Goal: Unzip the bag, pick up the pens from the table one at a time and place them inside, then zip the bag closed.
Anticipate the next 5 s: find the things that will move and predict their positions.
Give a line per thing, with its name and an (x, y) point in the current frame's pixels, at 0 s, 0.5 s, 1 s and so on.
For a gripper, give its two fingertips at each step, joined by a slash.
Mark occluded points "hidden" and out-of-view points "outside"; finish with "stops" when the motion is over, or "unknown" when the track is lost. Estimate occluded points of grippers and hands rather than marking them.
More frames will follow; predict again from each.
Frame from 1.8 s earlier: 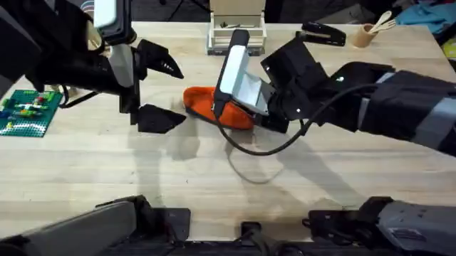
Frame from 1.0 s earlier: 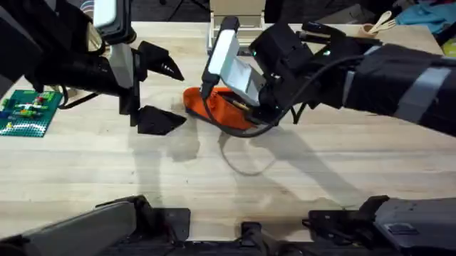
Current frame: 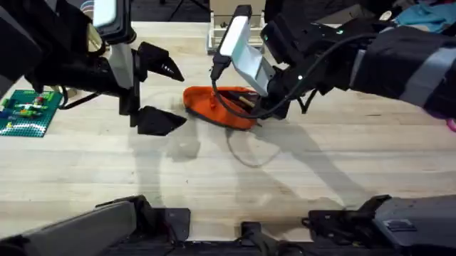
robot's left gripper: (183, 79)/(187, 116) (183, 79)/(187, 116) (183, 78)/(187, 116) (183, 78)/(187, 116) (183, 78)/(187, 115) (168, 72)/(175, 107) (159, 85)/(165, 114) (164, 84)/(169, 112) stops
robot's right gripper: (255, 107)/(255, 107) (245, 108)/(245, 108) (227, 103)/(227, 103) (223, 119)/(230, 89) (225, 116)/(234, 85) (221, 125)/(246, 98) (198, 121)/(229, 95) (185, 112)/(223, 92) (185, 112)/(223, 93) (177, 96)/(220, 89) (169, 96)/(217, 102)

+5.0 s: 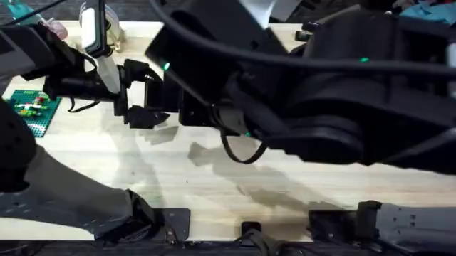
robot's left gripper: (164, 83)/(170, 111) (164, 83)/(170, 111) (164, 83)/(170, 111) (164, 83)/(170, 111) (164, 84)/(170, 111) (164, 83)/(170, 111) (164, 83)/(170, 111) (164, 83)/(170, 111) (179, 78)/(183, 108) (190, 82)/(192, 110) (196, 89)/(198, 111)
robot's right gripper: (169, 96)/(217, 102) (167, 106)/(209, 114) (167, 92)/(206, 102) (173, 89)/(206, 100) (183, 91)/(202, 98) (195, 93)/(199, 94) (196, 93)/(196, 93) (199, 84)/(199, 84) (199, 87)/(199, 87) stops

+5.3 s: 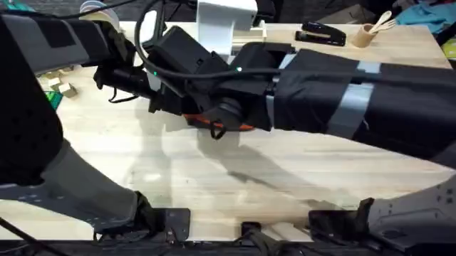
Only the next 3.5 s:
robot's left gripper: (199, 103)/(199, 103) (199, 104)/(199, 104) (200, 105)/(200, 105) (203, 104)/(203, 104) (199, 105)/(199, 105) (198, 93)/(199, 119) (191, 75)/(193, 107) (163, 65)/(181, 105)
robot's right gripper: (202, 92)/(202, 92) (236, 90)/(237, 90) (273, 86)/(273, 86) (290, 83)/(290, 83) (319, 65)/(335, 70) (311, 42)/(355, 50) (315, 38)/(362, 44) (347, 54)/(402, 52)

